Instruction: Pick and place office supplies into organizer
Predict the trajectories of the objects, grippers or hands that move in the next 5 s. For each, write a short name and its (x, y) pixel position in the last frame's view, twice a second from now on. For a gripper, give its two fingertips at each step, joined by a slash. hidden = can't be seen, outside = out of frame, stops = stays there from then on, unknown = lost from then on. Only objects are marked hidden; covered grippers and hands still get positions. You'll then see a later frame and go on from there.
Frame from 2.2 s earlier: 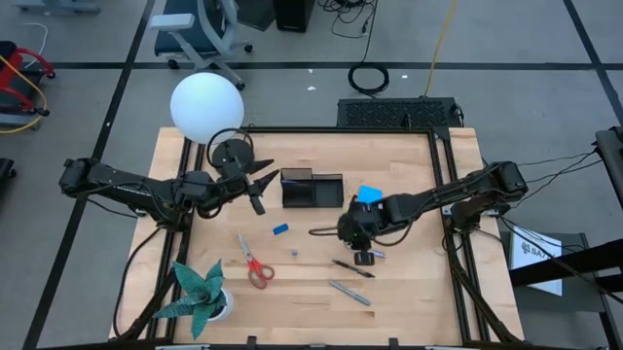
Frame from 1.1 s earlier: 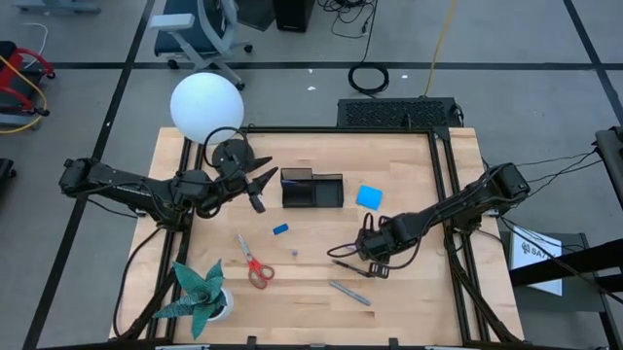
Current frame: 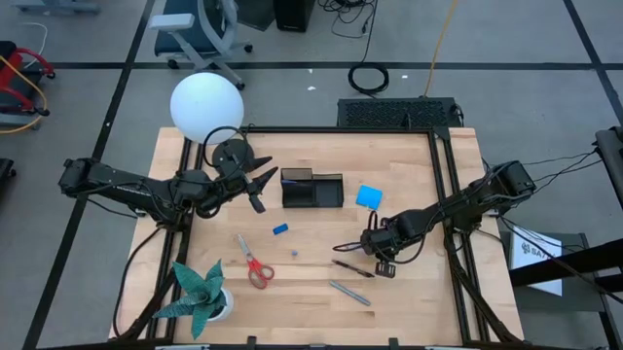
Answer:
robot's right gripper: (377, 256)/(377, 255) (369, 247)/(369, 247) (362, 257)/(362, 256) (348, 261)/(348, 261) (354, 255)/(354, 255) (359, 249)/(359, 249) (355, 249)/(355, 249) (347, 259)/(347, 258) (355, 256)/(355, 255) (356, 259)/(358, 249) (359, 258)/(361, 249)

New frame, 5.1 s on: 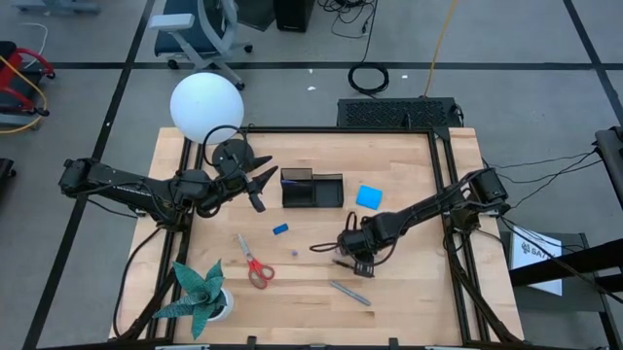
light purple pen: hidden hidden hidden (349, 237) (336, 226) (322, 214) stops
robot's left gripper: (272, 156)/(277, 165) (272, 156)/(277, 165) (272, 156)/(277, 165) (273, 157)/(278, 165) (280, 171)/(283, 180) (284, 185)/(284, 196) (291, 195)/(291, 206) (296, 197)/(296, 208) (299, 200)/(298, 211) (300, 201)/(300, 212) (314, 206)/(313, 217)
robot's right gripper: (359, 257)/(361, 248) (361, 252)/(361, 250) (360, 250)/(361, 249) (351, 240)/(351, 238) (325, 217)/(325, 215) (318, 214)/(318, 212) (312, 211)/(312, 209) stops

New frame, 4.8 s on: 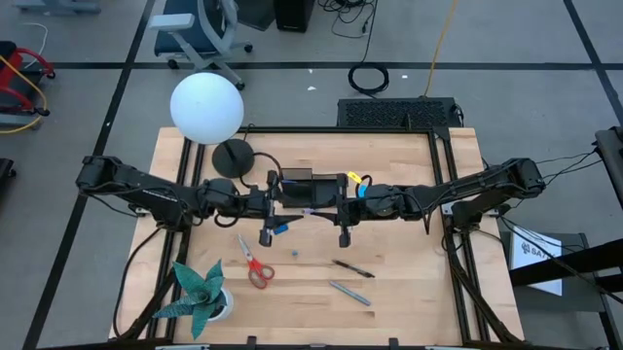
light purple pen: (319, 213) (318, 213) (317, 213) (315, 212) (313, 213) (311, 217) (308, 222) (307, 227) (310, 231) (311, 230) (311, 226)
robot's left gripper: (306, 204)/(305, 215) (322, 207)/(321, 218) (321, 201)/(321, 212) (321, 206)/(321, 208) (322, 208)/(322, 210) (313, 201)/(313, 203) (314, 210)/(314, 212) (320, 227)/(320, 228) (322, 228)/(322, 230) stops
robot's right gripper: (311, 210)/(311, 208) (311, 210)/(311, 209) (311, 210)/(311, 209) (312, 210)/(312, 209) (313, 212)/(313, 204) (327, 213)/(327, 203) (333, 234)/(331, 227) (319, 233)/(316, 234) (312, 241)/(309, 245) (309, 245)/(308, 247) (309, 247)/(309, 248)

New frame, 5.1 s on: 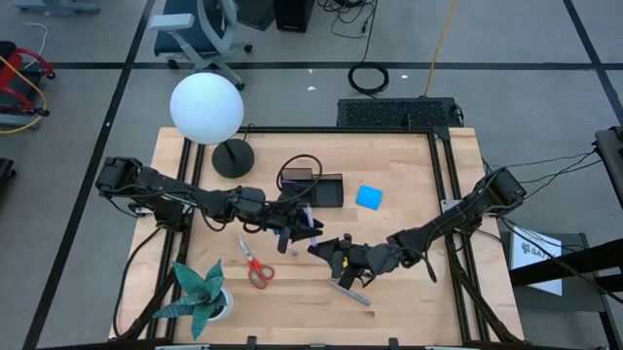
light purple pen: (311, 226) (312, 220) (310, 206) (308, 192) (306, 180) (304, 178) (302, 176) (301, 178) stops
robot's left gripper: (323, 227)/(322, 233) (313, 213)/(312, 223) (293, 191)/(296, 202) (286, 178)/(290, 190) (271, 166)/(275, 177) stops
robot's right gripper: (310, 247)/(309, 248) (312, 240)/(311, 240) (315, 220)/(315, 219) (307, 193)/(308, 191) (307, 177)/(308, 175) (307, 168)/(308, 166) (301, 169)/(301, 167) (299, 171)/(300, 164) (302, 171)/(303, 161) (323, 191)/(322, 180) (333, 219)/(330, 209)

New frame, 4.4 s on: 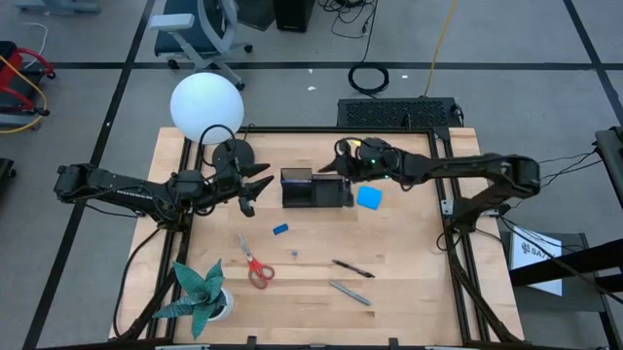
robot's right gripper: (318, 183)/(318, 172) (332, 214)/(329, 204) (337, 230)/(334, 220) (341, 218)/(341, 209) (358, 236)/(360, 227) (361, 260)/(362, 251) (361, 269)/(363, 260) (357, 269)/(359, 261) (352, 272)/(354, 263) (356, 265)/(356, 264) (355, 264)/(356, 263)

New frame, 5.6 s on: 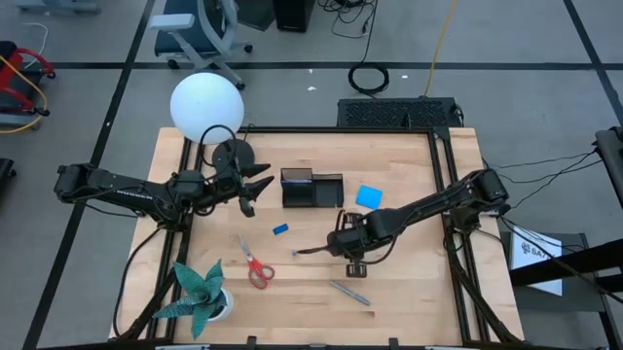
black pen: hidden (322, 235) (313, 230) (309, 230) (315, 225) (326, 220) stops
robot's left gripper: (271, 166)/(274, 176) (270, 165)/(274, 176) (271, 166)/(274, 176) (277, 184)/(277, 195) (278, 199)/(277, 212) (290, 201)/(289, 214) (311, 204)/(310, 217) (314, 206)/(314, 220) (314, 206)/(313, 220) (317, 206)/(316, 220) (329, 206)/(329, 220)
robot's right gripper: (345, 251)/(345, 250) (320, 233)/(319, 232) (307, 228)/(307, 226) (305, 233)/(305, 232) (305, 223)/(305, 222) (318, 220)/(317, 219) (320, 218)/(319, 217) stops

